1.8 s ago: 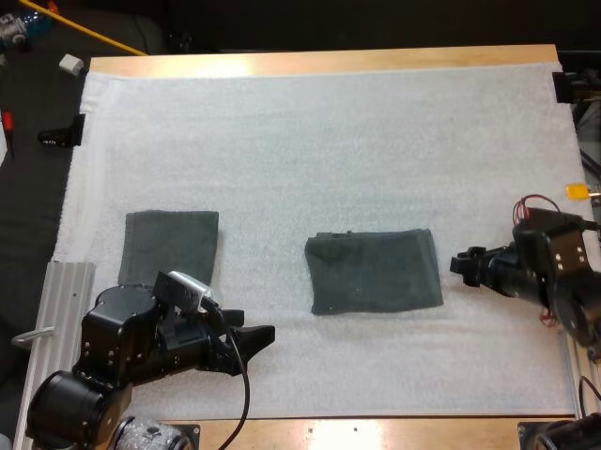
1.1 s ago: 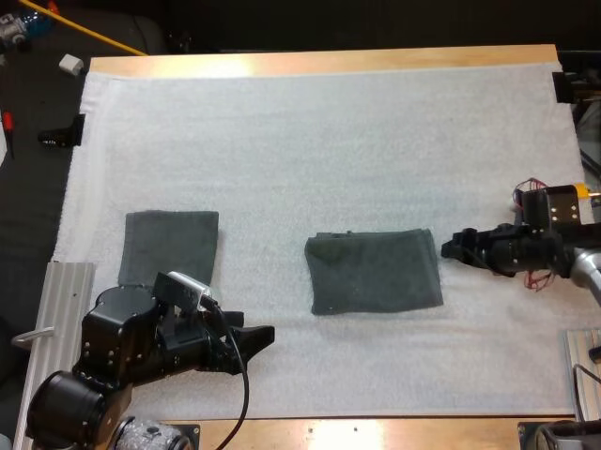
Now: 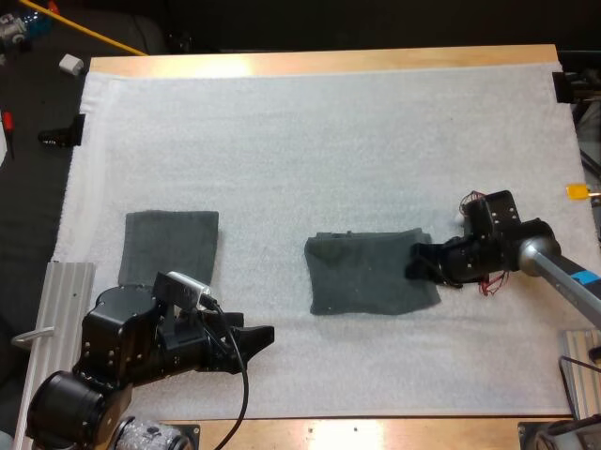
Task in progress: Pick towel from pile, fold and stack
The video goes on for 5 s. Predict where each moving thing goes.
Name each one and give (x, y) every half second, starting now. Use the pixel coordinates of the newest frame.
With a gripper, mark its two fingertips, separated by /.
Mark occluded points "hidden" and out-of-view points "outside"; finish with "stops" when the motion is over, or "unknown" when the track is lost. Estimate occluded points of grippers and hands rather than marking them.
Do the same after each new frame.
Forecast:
dark grey towel: (373, 272) (402, 274) (442, 276) (431, 278) (420, 278) (414, 280) (408, 283) (414, 281) stops
robot's left gripper: (246, 322)/(272, 328) (246, 322)/(272, 328) (246, 322)/(272, 328) (246, 323)/(272, 329) (246, 323)/(272, 329) (246, 324)/(272, 330) (246, 324)/(272, 330) (246, 324)/(272, 331) (246, 324)/(272, 331) (247, 315)/(277, 324) (291, 288)/(321, 292)
robot's right gripper: (401, 237)/(418, 236) (448, 236)/(448, 236) (496, 235)/(497, 234) (427, 246)/(428, 245) (390, 248)/(398, 247) (363, 249)/(397, 246) (342, 264)/(375, 261) (368, 257)/(404, 247) (418, 278)/(459, 262) (457, 299)/(502, 282) (460, 300)/(504, 282)

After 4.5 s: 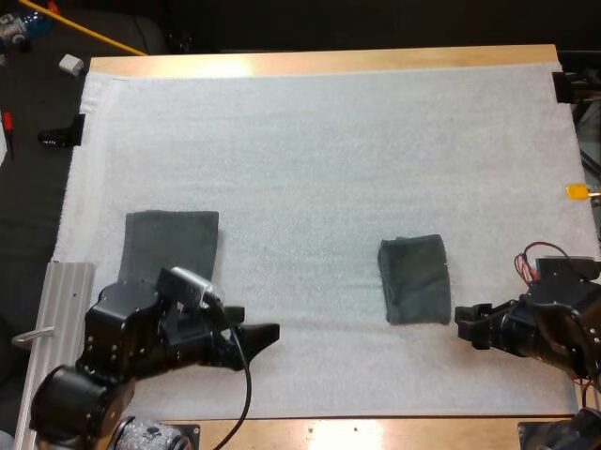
dark grey towel: (415, 280) (415, 280) (415, 280) (415, 280) (415, 280) (417, 280) (406, 276) (324, 257) (239, 245) (203, 244) (188, 248)
robot's left gripper: (247, 315)/(277, 324) (291, 288)/(321, 292) (347, 281)/(377, 278) (369, 290)/(400, 280) (384, 290)/(416, 277) (403, 297)/(437, 285) (418, 289)/(420, 289) (339, 257)/(340, 257) (227, 236)/(228, 236) (182, 234)/(183, 234) (160, 242)/(162, 242)

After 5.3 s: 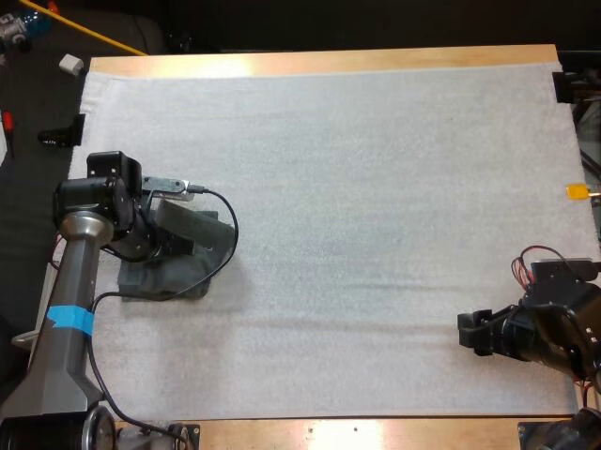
dark grey towel: (185, 251) (177, 262) stops
robot's left gripper: (156, 243)/(158, 243) (107, 243)/(150, 242) (145, 247)/(183, 241) (157, 256)/(193, 249) (157, 255)/(193, 248) (158, 223)/(193, 216) (159, 220)/(193, 212) (134, 199)/(174, 191) (146, 206)/(187, 201) (139, 216)/(182, 212) (132, 226)/(177, 223)
robot's right gripper: (461, 306)/(506, 286) (453, 311)/(496, 290) (449, 307)/(491, 285) (433, 296)/(471, 271) (428, 289)/(465, 264) (427, 286)/(464, 261) (427, 285)/(464, 261) (428, 281)/(466, 257) (441, 251)/(485, 228) (532, 210)/(586, 201) (572, 239)/outside

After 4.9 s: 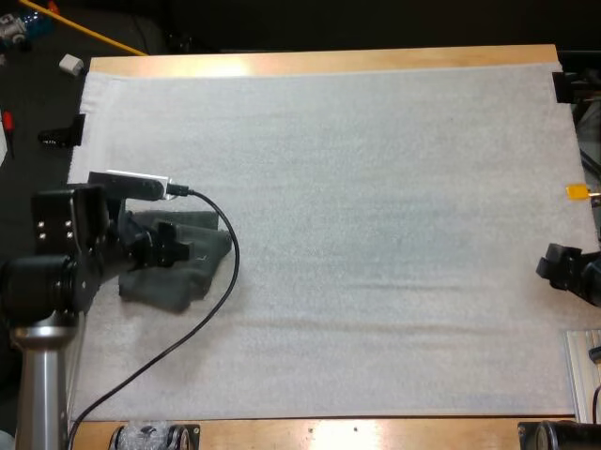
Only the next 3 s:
robot's left gripper: (136, 222)/(179, 219) (116, 248)/(164, 247) (104, 317)/(154, 319) (102, 384)/(154, 388) (107, 391)/(157, 394) (98, 359)/(150, 363) (119, 327)/(167, 330)
robot's right gripper: (567, 231)/outside (585, 273)/outside (594, 315)/outside outside (596, 371)/outside outside (585, 310)/outside

